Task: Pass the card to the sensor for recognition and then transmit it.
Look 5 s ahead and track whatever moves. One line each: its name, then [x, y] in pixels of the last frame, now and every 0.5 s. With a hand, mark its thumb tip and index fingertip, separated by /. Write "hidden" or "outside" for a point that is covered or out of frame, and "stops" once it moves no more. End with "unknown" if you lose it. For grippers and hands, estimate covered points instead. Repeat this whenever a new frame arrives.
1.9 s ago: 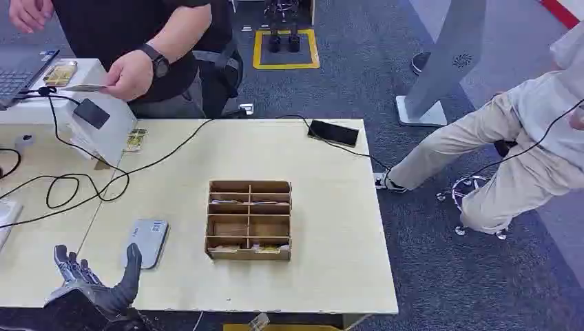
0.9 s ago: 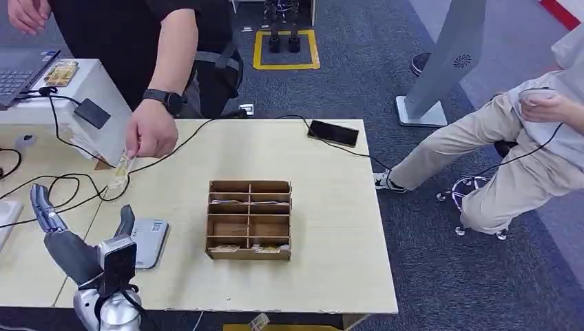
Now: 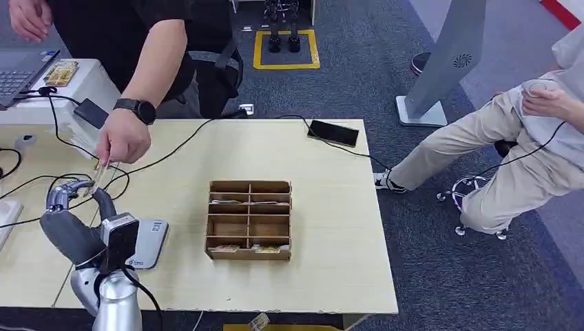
yellow printed card: [98, 178] [97, 178] [92, 184] [87, 190] [95, 199] [106, 210] [117, 220] [138, 227] [156, 235] [171, 240] [180, 242]
grey card reader: [146, 243] [146, 243] [146, 243] [146, 243] [149, 240] [152, 237] [156, 233] [171, 234] [181, 234] stops
white handheld controller: [541, 91] [541, 91] [535, 115] [528, 139] [524, 144] [521, 144] [517, 144] stops
robot hand: [98, 191]/[92, 184] [89, 189]/[82, 186] [83, 196]/[78, 191] [77, 203]/[75, 196] [89, 211]/[88, 205] [106, 220]/[106, 213] [123, 229]/[123, 222] [139, 235]/[140, 228] [152, 240]/[153, 235] [164, 247]/[166, 241] [174, 251]/[176, 245]
standing person's right hand with watch: [103, 163]/[112, 162] [106, 158]/[115, 168] [118, 183]/[129, 192] [131, 208]/[143, 215] [137, 213]/[151, 218] [143, 212]/[157, 217] [148, 211]/[162, 215] [163, 212]/[178, 215] [172, 212]/[187, 216] stops
standing person's left hand: [48, 22]/[46, 34] [50, 25]/[49, 38] [53, 24]/[53, 37] [56, 24]/[56, 37] [56, 24]/[56, 37] [55, 25]/[55, 38] [54, 26]/[54, 38] [55, 27]/[55, 40] [57, 27]/[57, 40] stops
seated person's hand: [532, 89]/[524, 95] [532, 90]/[524, 96] [527, 115]/[520, 122] [521, 140]/[517, 148] [518, 146]/[515, 153] [514, 147]/[512, 153] [511, 147]/[510, 154] [508, 147]/[508, 154] stops

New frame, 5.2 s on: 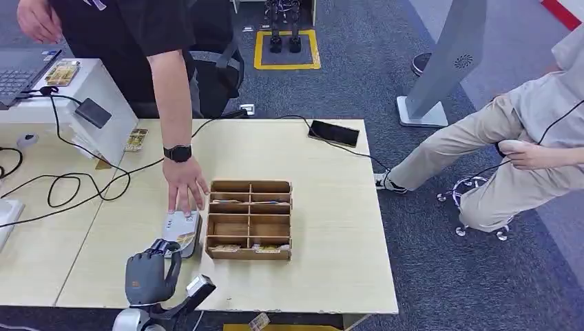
yellow printed card: [182, 242] [187, 242] [180, 224] [167, 197] [164, 181] [168, 168] [182, 141] [162, 134] [156, 136] [149, 139] [140, 141]
white handheld controller: [516, 148] [530, 124] [537, 107] [535, 95] [527, 83] [550, 82] [574, 74] [579, 70] [567, 74] [550, 84] [540, 91]
robot hand: [177, 252]/[179, 246] [182, 252]/[184, 245] [173, 234]/[173, 227] [158, 206]/[154, 200] [157, 189]/[152, 184] [161, 182]/[144, 175] [170, 183]/[107, 165] [186, 208]/[134, 172] [275, 265]/[242, 195] [274, 266]/[268, 212] [270, 266]/[276, 218]
standing person's right hand with watch: [172, 212]/[188, 216] [172, 212]/[188, 216] [170, 197]/[187, 202] [169, 175]/[184, 183] [175, 167]/[177, 176] [176, 154]/[179, 161] [186, 131]/[191, 135] [164, 123]/[170, 126] [161, 127]/[167, 130] [150, 133]/[157, 141] [134, 140]/[141, 150]
standing person's left hand: [60, 24]/[61, 38] [62, 24]/[62, 38] [60, 24]/[61, 37] [58, 22]/[58, 35] [57, 21]/[57, 34] [45, 19]/[46, 33] [28, 19]/[31, 33] [22, 17]/[27, 31] [38, 13]/[43, 25] [49, 12]/[54, 25] [50, 12]/[55, 26]
seated person's hand: [508, 150]/[506, 157] [521, 124]/[517, 132] [527, 107]/[522, 115] [529, 94]/[520, 101] [538, 77]/[512, 84] [558, 76]/[535, 85] [567, 72]/[559, 81] [576, 63]/[568, 76] [558, 70]/[552, 79] [542, 80]/[535, 86] [532, 87]/[526, 94]

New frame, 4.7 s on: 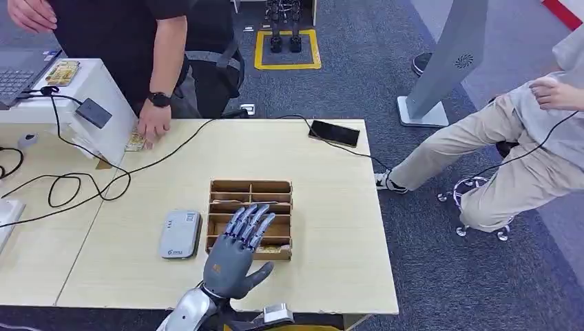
yellow printed card: [267, 250] [267, 250] [267, 250] hidden hidden hidden [272, 240] [273, 240] stops
white handheld controller: [546, 87] [536, 94] [532, 96] [528, 99] [529, 97] [531, 95] [530, 95] [528, 98] [525, 100] [517, 101] [512, 99]
robot hand: [271, 264]/[274, 215] [269, 267]/[277, 219] [272, 271]/[284, 226] [273, 265]/[280, 248] [275, 263]/[282, 255] [276, 254]/[283, 236] [266, 240]/[261, 204] [262, 237]/[251, 195] [267, 244]/[262, 204] [277, 266]/[279, 220] [285, 263]/[290, 216]
standing person's right hand with watch: [141, 136]/[149, 147] [130, 143]/[136, 151] [135, 143]/[143, 153] [138, 143]/[146, 154] [139, 144]/[147, 154] [174, 160]/[181, 170] [206, 176]/[215, 182] [211, 178]/[223, 182] [210, 177]/[225, 181] [215, 176]/[227, 179] [215, 176]/[227, 179]
standing person's left hand: [51, 12]/[57, 25] [49, 13]/[54, 26] [49, 14]/[54, 27] [47, 14]/[52, 29] [47, 15]/[52, 29] [54, 16]/[59, 30] [66, 16]/[72, 31] stops
seated person's hand: [537, 83]/[531, 89] [528, 90]/[523, 97] [524, 92]/[520, 99] [521, 95]/[516, 103] [521, 94]/[517, 101] [525, 90]/[519, 99] [524, 90]/[518, 100] [521, 93]/[516, 103] [518, 96]/[514, 106] [511, 97]/[508, 106] [507, 95]/[503, 103]

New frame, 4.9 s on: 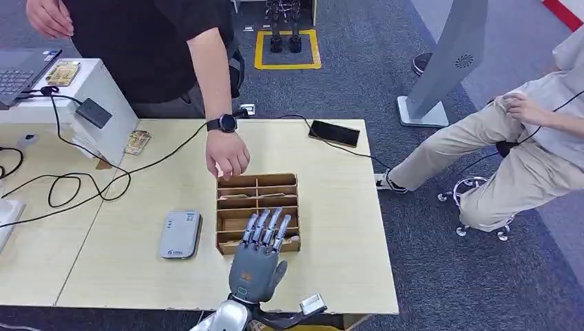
yellow printed card: [276, 241] hidden hidden hidden hidden hidden hidden hidden [263, 199] [214, 109] [183, 76]
white handheld controller: [514, 100] [506, 99] [499, 98] [492, 100] [484, 100] [480, 100] [494, 82] [526, 38] [551, 3] hidden [478, 8]
robot hand: [285, 262]/[288, 216] [288, 263]/[295, 218] [290, 262]/[300, 219] [290, 258]/[302, 217] [290, 252]/[299, 228] [287, 247]/[295, 234] [283, 239]/[289, 230] [279, 230]/[284, 221] [263, 202]/[266, 193] [205, 110]/[205, 101] [182, 78]/[177, 64]
standing person's right hand with watch: [215, 176]/[227, 179] [216, 176]/[227, 179] [217, 176]/[228, 179] [218, 176]/[230, 179] [225, 175]/[238, 179] [230, 174]/[243, 178] [232, 168]/[244, 173] [235, 153]/[247, 161] [240, 135]/[250, 147] [239, 105]/[241, 119] [192, 81]/[194, 90]
standing person's left hand: [68, 18]/[73, 34] [68, 18]/[73, 34] [68, 19]/[72, 34] [67, 19]/[70, 35] [67, 19]/[70, 34] [67, 19]/[71, 34] [69, 19]/[74, 34] [73, 18]/[78, 33] [79, 17]/[84, 32] [89, 17]/[95, 30] [90, 16]/[95, 29]
seated person's hand: [508, 95]/[505, 103] [501, 95]/[496, 102] [495, 95]/[489, 102] [488, 97]/[483, 104] [484, 96]/[478, 104] [481, 96]/[476, 104] [494, 78]/[487, 85] [524, 36]/[515, 40] [540, 1]/[529, 4] [503, 1]/[493, 5] [478, 5]/[466, 12]

